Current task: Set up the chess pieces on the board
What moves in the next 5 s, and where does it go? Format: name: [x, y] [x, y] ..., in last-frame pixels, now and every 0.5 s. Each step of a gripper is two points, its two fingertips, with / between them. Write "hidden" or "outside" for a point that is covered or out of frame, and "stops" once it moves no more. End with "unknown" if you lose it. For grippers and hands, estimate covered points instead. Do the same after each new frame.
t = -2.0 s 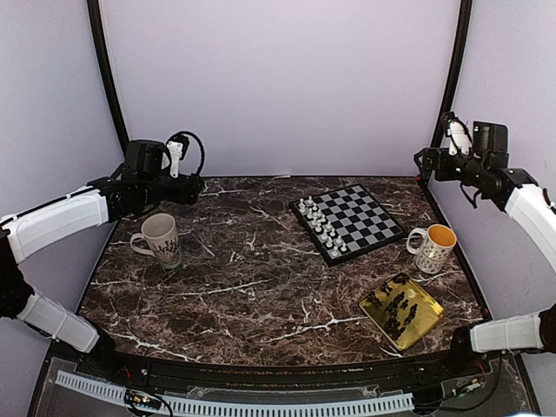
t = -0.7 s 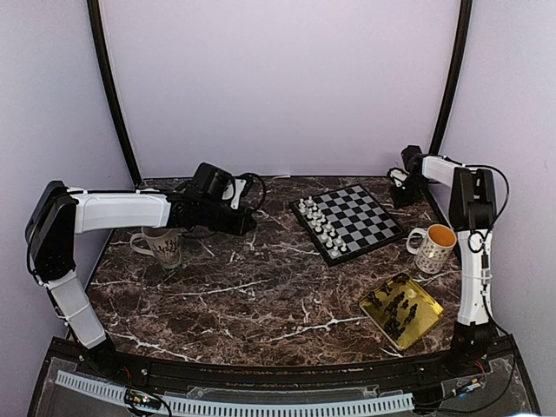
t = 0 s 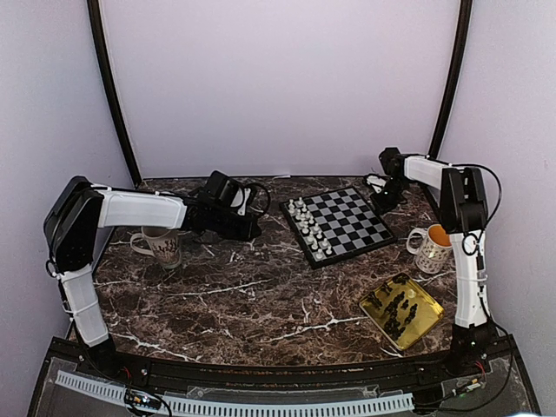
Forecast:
chessboard with white pieces: [337, 226] [315, 230] [304, 232] [295, 234] [285, 240] [276, 253] [269, 263] stops
robot's left gripper: [259, 233]/[259, 233] [247, 227]/[247, 227] [251, 228]/[251, 228] [246, 229]/[246, 229] [236, 241]/[236, 241] [223, 259]/[223, 259] [212, 267]/[212, 267] [210, 233]/[210, 233] [188, 179]/[218, 185] [163, 176]/[197, 183] [165, 174]/[189, 183]
robot's right gripper: [377, 214]/[377, 214] [358, 221]/[359, 221] [346, 226]/[347, 226] [342, 229]/[342, 229] [335, 243]/[335, 243] [328, 256]/[328, 256] [321, 273]/[321, 273] [339, 248]/[346, 242] [375, 247]/[396, 223] [396, 256]/[417, 228] [396, 276]/[400, 258]

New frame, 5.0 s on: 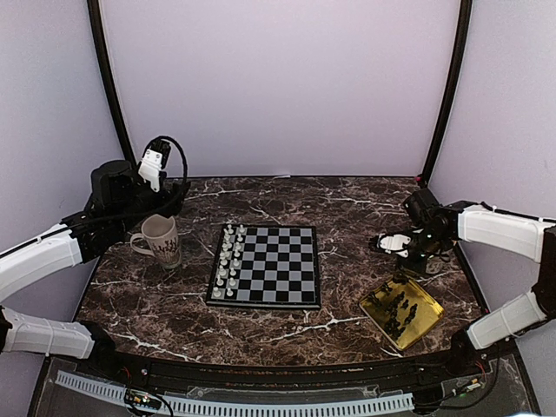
gold tray with black pieces: [401, 311] [401, 311] [400, 310] [378, 297] [363, 285] [356, 277] stops
black chess piece: [393, 311] [393, 311] [391, 310] [368, 294] [352, 280] [346, 271] stops
black chess pawn: [407, 320] [407, 320] [406, 319] [378, 307] [359, 294] [352, 286] stops
small black chess piece: [405, 303] [405, 303] [404, 303] [384, 291] [371, 278] [366, 270] stops
robot's left gripper: [165, 174]/[189, 183] [171, 178]/[194, 188] [173, 178]/[195, 188] [175, 179]/[197, 189] [176, 179]/[197, 190] [175, 181]/[205, 193] [196, 187]/[226, 195] [198, 195]/[229, 200] [195, 197]/[227, 201] [201, 199]/[232, 210] [226, 198]/[243, 209]
robot's right gripper: [396, 276]/[400, 258] [395, 284]/[397, 267] [389, 283]/[390, 271] [377, 271]/[378, 267] [367, 255]/[368, 252] [370, 236]/[377, 224] [340, 172]/[359, 167] [328, 94]/[328, 123] [347, 57]/[341, 88] [360, 115]/[374, 119] [372, 215]/[393, 198]

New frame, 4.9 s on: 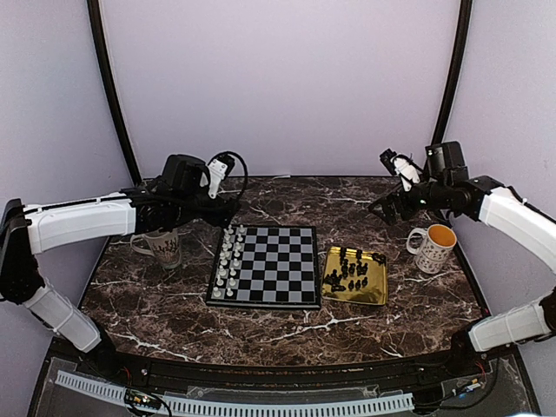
black chess piece: [345, 269] [345, 269] [345, 269] [345, 269] [345, 269] [345, 269] [344, 262] [340, 250] [323, 252] [306, 254] [304, 259]
robot's left gripper: [217, 194]/[240, 207] [274, 221]/[284, 229] [274, 246]/[284, 252] [271, 250]/[283, 257] [268, 253]/[280, 259] [269, 253]/[281, 260] [269, 254]/[281, 260] [265, 243]/[277, 251] [236, 190]/[248, 197] [221, 187]/[235, 196] [219, 183]/[234, 193]
robot's right gripper: [370, 208]/[393, 191] [365, 240]/[370, 230] [345, 253]/[349, 244] [344, 260]/[347, 254] [344, 263]/[347, 255] [345, 266]/[347, 261] [343, 263]/[345, 261] [340, 236]/[341, 234] [311, 230]/[312, 227] [303, 254]/[304, 251] [304, 262]/[304, 259]

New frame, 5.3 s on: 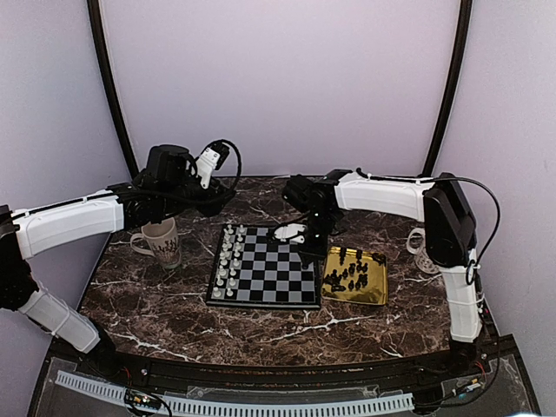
robot's left gripper: [219, 183]/[234, 193] [219, 183]/[234, 193] [220, 183]/[235, 193] [220, 183]/[235, 194] [221, 184]/[236, 194] [221, 184]/[236, 194] [220, 184]/[237, 195] [219, 181]/[246, 198] [220, 183]/[249, 198] [257, 184]/[274, 196] [287, 233]/[309, 260]
robot's right gripper: [305, 263]/[306, 261] [306, 263]/[307, 261] [307, 263]/[308, 261] [310, 265]/[311, 263] [311, 263]/[311, 260] [310, 263]/[310, 260] [308, 262]/[311, 248] [353, 222]/[368, 195] [390, 228]/[415, 207] [381, 236]/[402, 216] [384, 238]/[404, 217]

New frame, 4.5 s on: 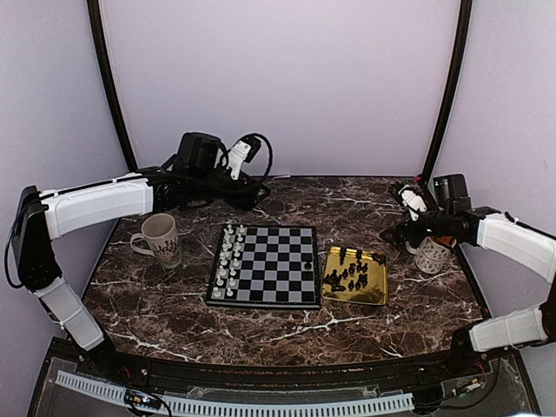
black chess pawn: [351, 285] [351, 285] [351, 285] [351, 285] [351, 285] [351, 285] [347, 281] [335, 271] [311, 271] [296, 284] [294, 292]
robot's left gripper: [252, 182]/[270, 193] [288, 231]/[311, 258] [270, 198]/[299, 224] [246, 187]/[261, 195] [246, 190]/[263, 197] [241, 182]/[258, 190] [241, 182]/[258, 190] [240, 182]/[257, 190] [223, 177]/[243, 184] [210, 169]/[233, 175] [210, 168]/[232, 174]
robot's right gripper: [381, 235]/[403, 215] [385, 236]/[406, 216] [369, 263]/[373, 252] [363, 274]/[365, 267] [349, 279]/[350, 273] [352, 286]/[352, 281] [350, 283]/[350, 281] [338, 267]/[339, 266] [309, 272]/[309, 271] [297, 281]/[297, 280] [294, 292]/[294, 291]

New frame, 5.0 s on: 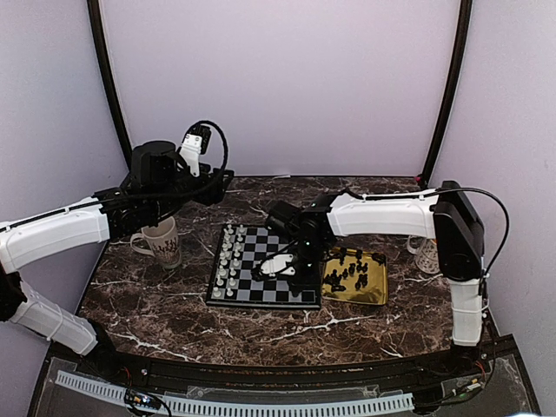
small black chess piece: [365, 268] [365, 268] [365, 268] [365, 268] [365, 268] [365, 268] [365, 268] [365, 268] [365, 268] [365, 268] [368, 253]
robot's left gripper: [210, 168]/[232, 174] [210, 168]/[232, 174] [211, 168]/[233, 174] [211, 168]/[234, 175] [212, 169]/[234, 176] [214, 172]/[237, 180] [214, 172]/[237, 180] [214, 173]/[238, 182] [217, 176]/[240, 185] [218, 179]/[242, 189] [220, 180]/[243, 190]
robot's right gripper: [295, 292]/[295, 291] [297, 297]/[296, 293] [296, 297]/[296, 295] [296, 301]/[295, 289] [320, 254]/[325, 219] [350, 253]/[360, 222] [361, 263]/[373, 232] [375, 256]/[380, 247] [364, 266]/[367, 263] [364, 267]/[365, 266] [371, 250]/[372, 249]

